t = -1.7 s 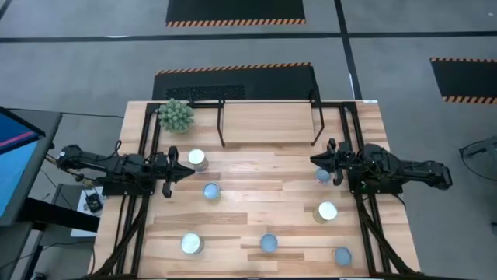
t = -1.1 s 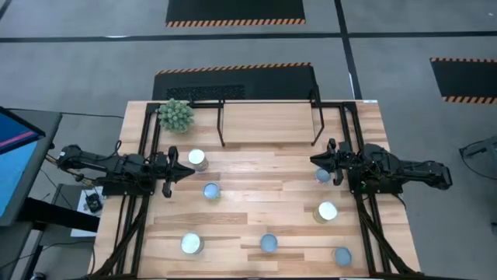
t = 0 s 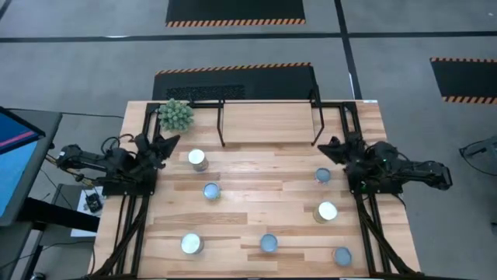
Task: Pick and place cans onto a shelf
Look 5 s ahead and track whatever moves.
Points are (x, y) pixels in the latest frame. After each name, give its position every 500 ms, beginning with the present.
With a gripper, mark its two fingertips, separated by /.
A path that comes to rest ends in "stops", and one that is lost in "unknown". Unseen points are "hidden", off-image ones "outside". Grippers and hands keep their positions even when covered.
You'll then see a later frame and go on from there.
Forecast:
tall can with pale label: (198, 160) (198, 160) (198, 160) hidden hidden hidden (225, 167) (248, 145) hidden hidden hidden
robot's left gripper: (180, 136)/(180, 136) (193, 138)/(193, 138) (193, 149)/(193, 150) (197, 164)/(198, 172) (199, 161)/(199, 171) (200, 162)/(200, 163) (213, 162)/(213, 162) (249, 145)/(249, 145) (242, 113)/(242, 113) (237, 112)/(237, 112) (237, 109)/(237, 112)
robot's right gripper: (320, 147)/(319, 145) (325, 133)/(324, 131) (324, 114)/(326, 112) stops

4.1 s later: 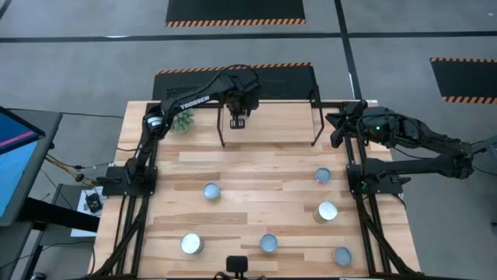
tall can with blue label: (192, 244) (192, 244) (192, 244) (192, 244) (192, 244) hidden (192, 244) (192, 244) (192, 244) (194, 245) (210, 236)
robot's left gripper: (240, 112)/(240, 112) (237, 112)/(237, 112) (238, 108)/(238, 113) (240, 149)/(241, 154) (235, 188)/(238, 194) (202, 226)/(204, 232) (189, 232)/(192, 238) (178, 222)/(181, 227) (182, 234)/(185, 238) (185, 236)/(188, 240) (202, 230)/(202, 230)
robot's right gripper: (324, 117)/(327, 114) (324, 117)/(327, 114) (325, 118)/(327, 115) (326, 121)/(329, 118) (325, 141)/(327, 138) (321, 161)/(322, 158) (311, 167)/(312, 164) stops

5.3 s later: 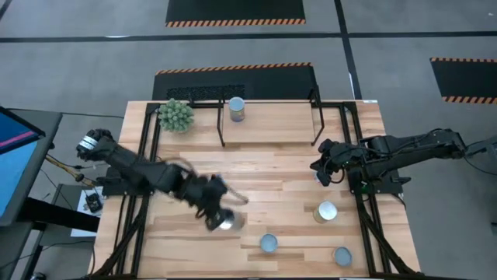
tall can with blue label: (229, 221) (245, 166) (245, 137) (237, 126) (238, 126) (238, 125) (238, 124) hidden (238, 124) stops
robot's left gripper: (223, 208)/(223, 208) (241, 144)/(241, 144) (242, 123)/(242, 123) (235, 117)/(235, 117) (235, 117)/(235, 117) (236, 117)/(236, 117) (235, 113)/(236, 116) (242, 137)/(243, 140) (223, 173)/(223, 176) (211, 185)/(212, 189) (208, 186)/(209, 190)
robot's right gripper: (309, 168)/(311, 165) (309, 168)/(311, 165) (310, 168)/(311, 165) (309, 168)/(311, 165) (309, 168)/(311, 165) (309, 168)/(311, 165) (309, 168)/(311, 165) (312, 176)/(313, 173) (318, 189)/(318, 186) (330, 202)/(330, 198) (329, 207)/(331, 197)

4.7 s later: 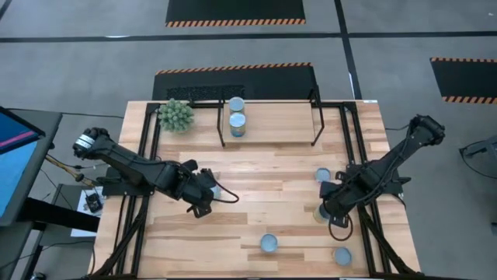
tall can with yellow label: (325, 212) (323, 212) (320, 212) (307, 198) (287, 177) (277, 157) (266, 138) (260, 127) stops
robot's left gripper: (207, 188)/(208, 191) (208, 186)/(209, 189) (208, 184)/(210, 188) (208, 184)/(210, 188) (210, 180)/(212, 183) (211, 173)/(213, 176) stops
robot's right gripper: (331, 208)/(331, 203) (330, 208)/(332, 196) (326, 204)/(328, 198) (316, 198)/(316, 197) (293, 157)/(293, 157) (275, 119)/(275, 119) (265, 117)/(265, 117) (261, 117)/(262, 115) (261, 117)/(262, 115) stops

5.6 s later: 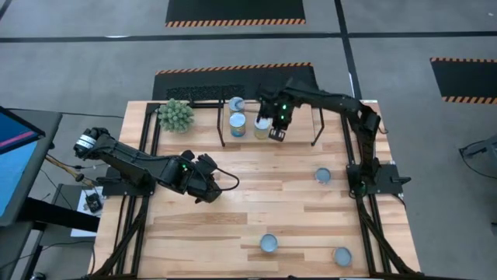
robot's left gripper: (211, 171)/(213, 174) (211, 171)/(213, 174) (211, 171)/(213, 174) (211, 171)/(213, 174) (211, 171)/(213, 174) (211, 171)/(213, 174) (211, 171)/(214, 174) (211, 171)/(213, 174) (210, 175)/(212, 178) (203, 184)/(206, 189) (206, 177)/(211, 184)
robot's right gripper: (279, 131)/(279, 130) (272, 131)/(272, 131) (268, 126)/(269, 125) (267, 127)/(267, 126) (270, 121)/(271, 120) (270, 115)/(270, 114) (267, 117)/(268, 115) (280, 124)/(280, 123) (297, 137)/(298, 135) (336, 146)/(337, 145) (347, 159)/(348, 158)

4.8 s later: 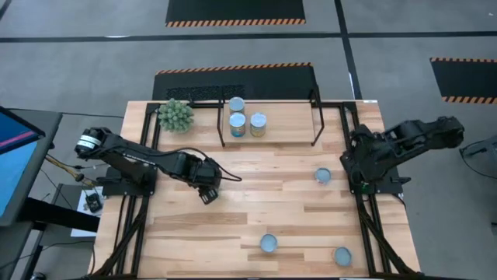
short silver can: (211, 191) (211, 191) (213, 192) (223, 191) (247, 175) (272, 164) (277, 168) (276, 166) hidden hidden (276, 166)
robot's left gripper: (206, 180)/(210, 187) (206, 176)/(210, 184) (206, 182)/(211, 190) (215, 188)/(216, 189) (247, 167)/(247, 167) (271, 156)/(271, 156) (276, 162)/(276, 162) (278, 153)/(279, 157) (277, 184)/(277, 190) (276, 218)/(276, 225) (279, 223)/(278, 230)
robot's right gripper: (344, 154)/(345, 153) (348, 162)/(349, 161) (348, 162)/(349, 161) (348, 162)/(349, 161) (348, 162)/(349, 161) (348, 162)/(349, 161) (347, 162)/(349, 161) (346, 163)/(347, 162) (331, 190)/(331, 189) (341, 229)/(342, 227) (346, 246)/(347, 245)

